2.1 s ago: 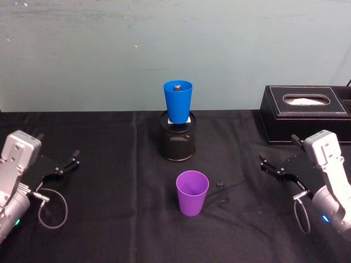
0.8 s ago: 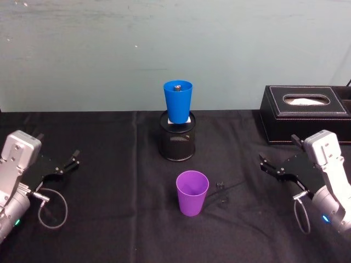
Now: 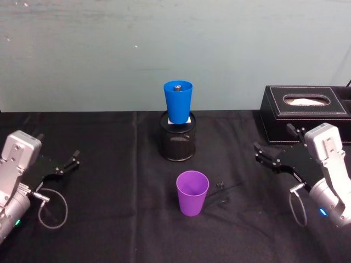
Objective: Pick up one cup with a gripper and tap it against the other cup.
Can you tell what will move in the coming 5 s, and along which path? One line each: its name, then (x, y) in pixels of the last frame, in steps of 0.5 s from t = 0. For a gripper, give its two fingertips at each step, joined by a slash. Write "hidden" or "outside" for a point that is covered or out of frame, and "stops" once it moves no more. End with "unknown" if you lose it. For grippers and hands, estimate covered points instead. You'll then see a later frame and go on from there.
purple plastic cup: (192, 192) (192, 192) (192, 192) (192, 192) (192, 192) (192, 192) (192, 192) (193, 185) (195, 159) (192, 143) (185, 144)
right gripper: (256, 144)/(288, 125) (223, 177)/(250, 152) (208, 190)/(233, 164) (194, 201)/(217, 175) (185, 201)/(207, 174) (178, 198)/(201, 172) (175, 197)/(197, 172) (178, 187)/(196, 166) (180, 159)/(198, 140) (176, 143)/(194, 123) (170, 144)/(187, 123)

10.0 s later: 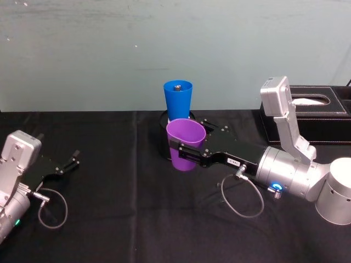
purple plastic cup: (185, 144) (187, 144) (205, 136) (197, 124) (189, 112) (186, 106) (184, 100) (179, 101) (173, 104) (170, 104) (171, 102)
blue plastic cup: (178, 101) (178, 101) (178, 101) (178, 101) (178, 101) (173, 99) (168, 98) stops
right gripper: (170, 144)/(187, 122) (172, 143)/(190, 122) (189, 133)/(211, 116) (182, 121)/(202, 105) (174, 109)/(193, 94) (172, 102)/(191, 88) (169, 96)/(189, 82) (164, 96)/(183, 83) (159, 99)/(177, 85) (155, 99)/(173, 85) (156, 97)/(174, 84)

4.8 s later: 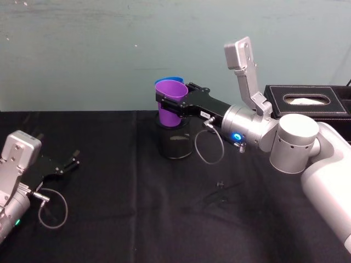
purple plastic cup: (171, 102) (171, 101) (171, 102) (171, 102) (171, 102) (171, 102) (171, 102) (173, 111) (179, 134) (185, 157) (190, 179)
blue plastic cup: (170, 97) (170, 97) (170, 97) (170, 97) (170, 97) (170, 97) (170, 97) (171, 98) (174, 99) (177, 101) (178, 101)
right gripper: (156, 97)/(174, 84) (156, 96)/(174, 83) (156, 97)/(174, 84) (156, 97)/(174, 84) (156, 97)/(174, 84) (156, 97)/(174, 84) (156, 97)/(174, 84) (158, 107)/(177, 93) (164, 132)/(183, 115) (169, 156)/(190, 137) (175, 179)/(195, 159)

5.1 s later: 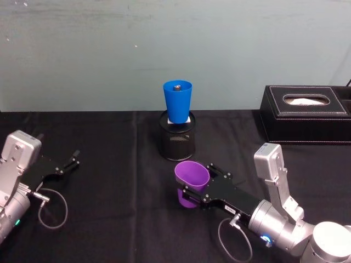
purple plastic cup: (191, 183) (191, 186) (191, 190) stops
right gripper: (176, 184)/(196, 163) (177, 186)/(196, 166) (175, 187)/(199, 165) (176, 182)/(202, 160) (206, 143)/(237, 126) (236, 144)/(271, 134) (239, 146)/(274, 137) stops

